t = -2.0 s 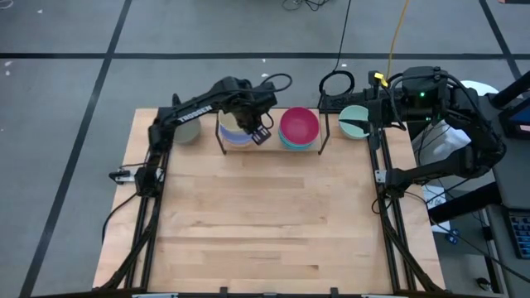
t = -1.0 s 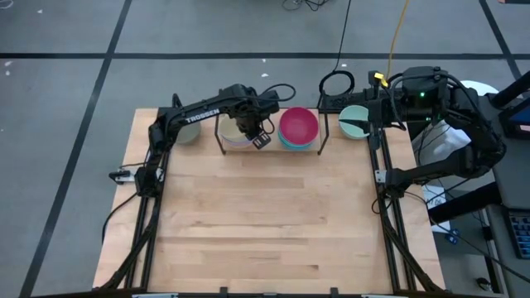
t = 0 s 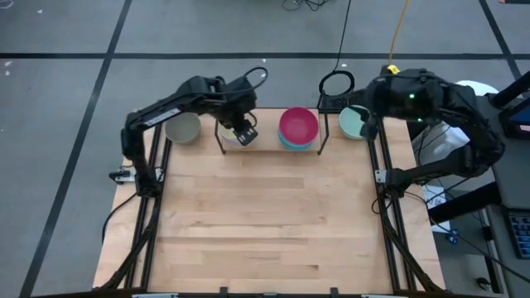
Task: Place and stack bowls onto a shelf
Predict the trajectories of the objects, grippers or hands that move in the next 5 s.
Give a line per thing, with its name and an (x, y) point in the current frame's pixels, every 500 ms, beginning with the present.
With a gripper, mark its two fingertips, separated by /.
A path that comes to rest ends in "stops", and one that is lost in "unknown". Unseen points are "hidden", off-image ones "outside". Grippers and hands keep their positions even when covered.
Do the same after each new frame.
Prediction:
mint green bowl: (357, 123) (357, 123) (357, 123) (357, 123) (357, 123) (357, 123) (357, 122) (364, 112) (369, 96) (343, 103) (308, 116)
robot's left gripper: (244, 125)/(248, 130) (229, 123)/(234, 128) (226, 126)/(231, 131) (226, 126)/(231, 132) (226, 127)/(231, 131) (226, 127)/(231, 131) (226, 127)/(231, 131) (224, 123)/(229, 128) (221, 123)/(226, 128) stops
robot's right gripper: (347, 107)/(351, 95) (347, 105)/(354, 98) (349, 108)/(357, 104) (350, 131)/(356, 126) (350, 134)/(355, 128) (348, 136)/(353, 131) (346, 134)/(348, 131) (353, 129)/(353, 129) (364, 114)/(364, 114) (338, 126)/(338, 126) (310, 137)/(310, 137)

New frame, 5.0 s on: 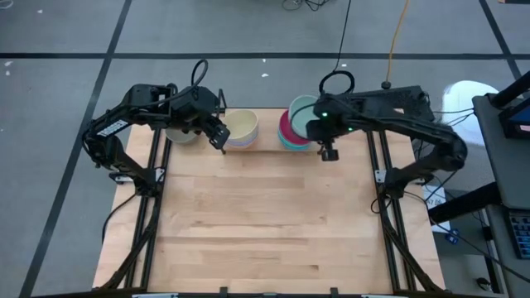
mint green bowl: (308, 116) (301, 118) (298, 124) stops
robot's left gripper: (220, 120)/(226, 126) (220, 120)/(226, 126) (220, 121)/(225, 126) (217, 122)/(223, 127) (217, 122)/(223, 127) (217, 122)/(223, 127) (217, 122)/(222, 127) (208, 102)/(215, 106) (183, 96)/(191, 96) (175, 128)/(182, 129) (177, 136)/(183, 139)
robot's right gripper: (310, 137)/(310, 137) (302, 139)/(302, 139) (299, 139)/(298, 134) (296, 139)/(295, 131) (292, 130)/(292, 129) (292, 134)/(292, 134) (295, 131)/(295, 131) (314, 134)/(314, 134) (324, 135)/(324, 135) stops

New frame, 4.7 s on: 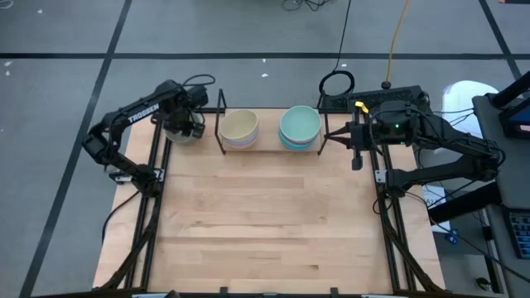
gray bowl: (183, 127) (183, 127) (183, 127) hidden hidden hidden hidden hidden hidden hidden (235, 118)
robot's left gripper: (175, 133)/(182, 135) (181, 134)/(186, 137) (180, 143)/(185, 147) (178, 137)/(183, 141) (181, 132)/(184, 138) (187, 128)/(189, 134) (190, 133)/(190, 133) (189, 129)/(189, 129) (182, 109)/(182, 109) (213, 105)/(213, 106) (240, 127)/(240, 128)

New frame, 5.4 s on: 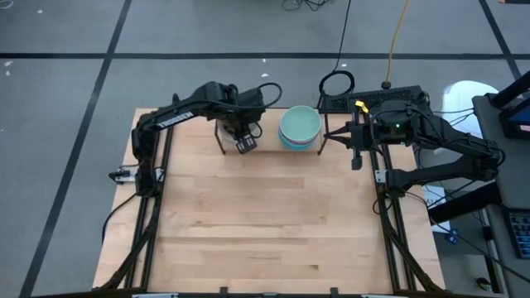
robot's left gripper: (244, 133)/(244, 133) (246, 136)/(246, 136) (243, 140)/(243, 140) (241, 137)/(243, 140) (250, 131)/(252, 134) (248, 157)/(248, 157) (233, 152)/(233, 152) (236, 143)/(236, 143) (233, 146)/(233, 146) (217, 130)/(217, 130) (209, 127)/(209, 127)
robot's right gripper: (324, 135)/(324, 135) (324, 135)/(324, 135) (324, 135)/(324, 135) (324, 135)/(324, 135) (324, 135)/(324, 135) (324, 135)/(324, 135) (324, 135)/(324, 135) (324, 135)/(324, 135) (327, 138)/(327, 138) (316, 155)/(316, 155) (305, 159)/(305, 159)

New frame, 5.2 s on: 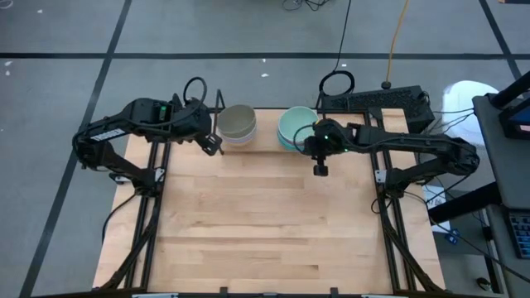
robot's left gripper: (209, 127)/(209, 127) (207, 127)/(207, 128) (207, 126)/(207, 126) (186, 115)/(187, 115) (166, 112)/(166, 112) (161, 125)/(161, 125) (164, 131)/(164, 131) (169, 137)/(169, 137) (179, 138)/(179, 138) (189, 141)/(189, 141) (201, 144)/(201, 145)
robot's right gripper: (302, 153)/(302, 153) (298, 145)/(298, 145) (300, 137)/(300, 137) (330, 130)/(330, 130) (354, 138)/(354, 138) (371, 143)/(371, 143) (380, 149)/(380, 149) (367, 152)/(367, 152) (346, 155)/(346, 155) (335, 159)/(335, 159) (332, 161)/(332, 161)

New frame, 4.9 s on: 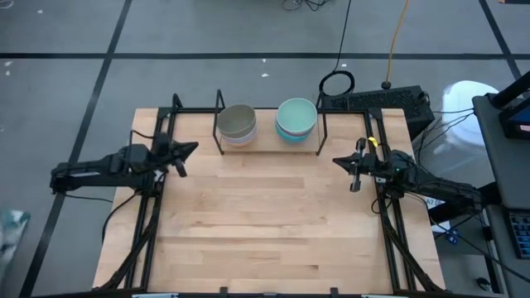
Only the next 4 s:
robot's left gripper: (199, 143)/(199, 143) (207, 152)/(208, 152) stops

